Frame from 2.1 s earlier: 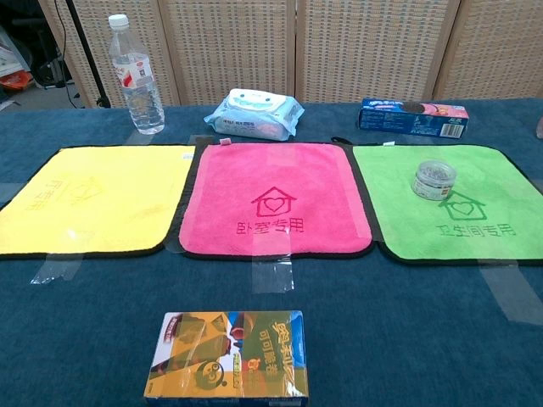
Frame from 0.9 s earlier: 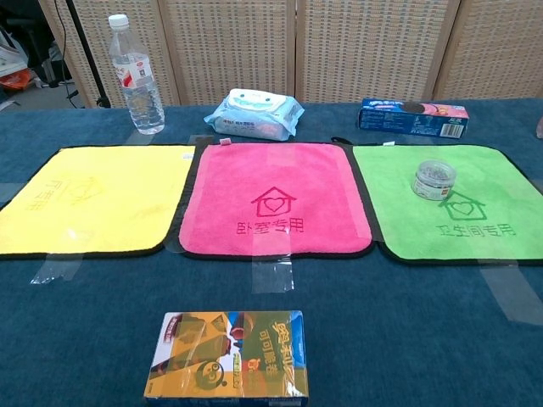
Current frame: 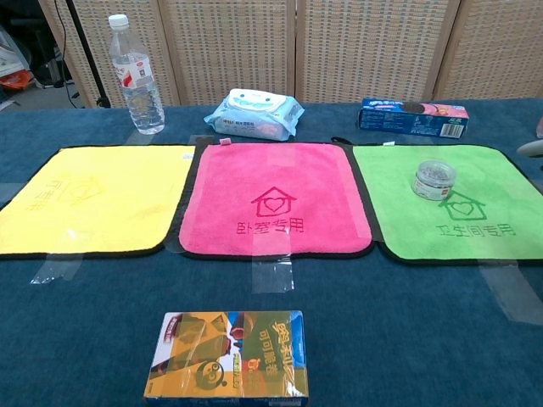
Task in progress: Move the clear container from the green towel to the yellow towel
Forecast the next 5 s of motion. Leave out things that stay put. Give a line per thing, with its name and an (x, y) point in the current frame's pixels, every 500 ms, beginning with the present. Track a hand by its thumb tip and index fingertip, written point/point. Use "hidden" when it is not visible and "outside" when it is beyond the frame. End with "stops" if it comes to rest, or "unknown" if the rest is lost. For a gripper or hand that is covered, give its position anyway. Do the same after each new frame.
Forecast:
small round clear container: (434, 180) (434, 180) (434, 180) (430, 181) (415, 184) (399, 190) (390, 197) (376, 204) (359, 210) (335, 218) (313, 225)
right robot hand: (519, 152)/(541, 102) (470, 172)/(457, 122) (448, 177)/(441, 134) (428, 180)/(423, 140) (408, 186)/(402, 145) (393, 196)/(387, 152) (391, 214)/(385, 167) (378, 222)/(372, 173) (359, 233)/(353, 181) (334, 244)/(330, 189) (309, 252)/(307, 194)

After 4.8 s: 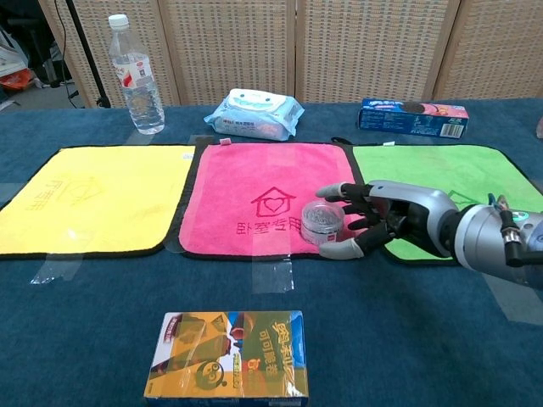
small round clear container: (322, 223) (299, 229) stops
left robot hand: outside outside outside outside outside outside (12, 256)/(79, 174) (54, 236)/(127, 168) (124, 223)/(200, 177) (186, 232)/(259, 192) (241, 246)/(313, 211)
right robot hand: (320, 249)/(316, 193) (294, 255)/(292, 196) (348, 214)/(340, 155) (485, 235)/(452, 147) outside outside outside outside outside outside outside

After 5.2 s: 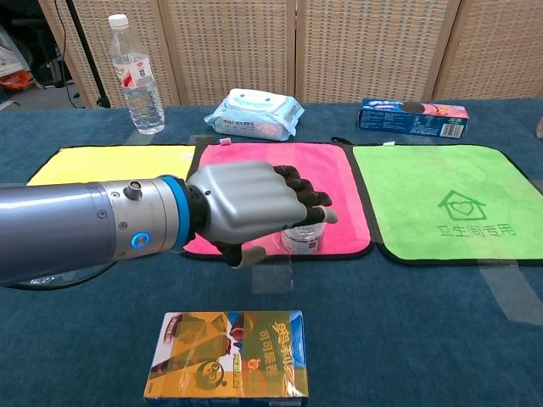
small round clear container: (303, 230) (303, 230) (294, 231) (268, 224) (240, 215) (220, 209) (201, 205) (191, 203) (186, 203) (171, 199) (157, 195)
left robot hand: (263, 252)/(335, 219) (269, 258)/(337, 229) (250, 259)/(320, 232) (223, 250)/(292, 222) (192, 240)/(260, 214) (171, 230)/(240, 204) (150, 225)/(219, 199) (140, 226)/(208, 200) (135, 229)/(204, 203) (116, 223)/(185, 197) (96, 218)/(165, 192)

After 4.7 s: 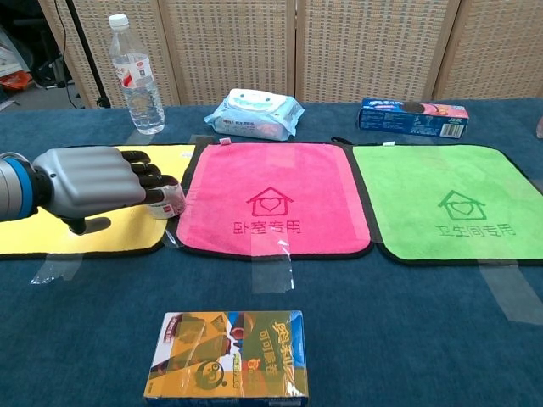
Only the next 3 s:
small round clear container: (165, 198) (151, 193) (143, 194) (135, 187) (124, 185) (118, 184) (118, 184)
left robot hand: (109, 222)/(176, 196) (88, 215)/(157, 189) (78, 222)/(148, 196) (64, 214)/(134, 187) (38, 207)/(108, 181) (11, 197)/(80, 168) (19, 176)/(80, 126)

